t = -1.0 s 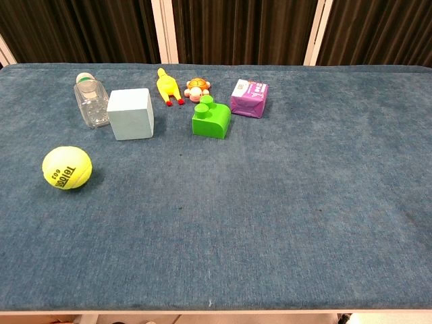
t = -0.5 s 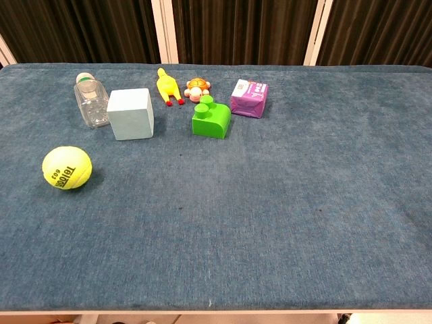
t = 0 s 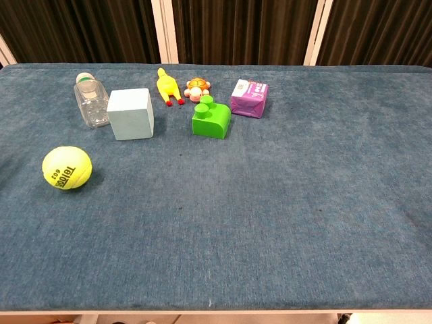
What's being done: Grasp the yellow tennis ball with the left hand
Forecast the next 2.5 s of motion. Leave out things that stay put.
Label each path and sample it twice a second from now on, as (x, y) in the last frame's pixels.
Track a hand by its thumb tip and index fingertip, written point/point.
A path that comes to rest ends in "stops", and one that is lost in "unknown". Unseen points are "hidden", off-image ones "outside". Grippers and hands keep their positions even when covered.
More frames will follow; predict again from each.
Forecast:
yellow tennis ball: (67, 167) (67, 167) (67, 167) (66, 168) (55, 159) (23, 92)
left robot hand: outside (2, 191)/(37, 107) (41, 200)/(77, 121) (60, 199)/(95, 131) (61, 182)/(85, 142) (30, 115)/(46, 76)

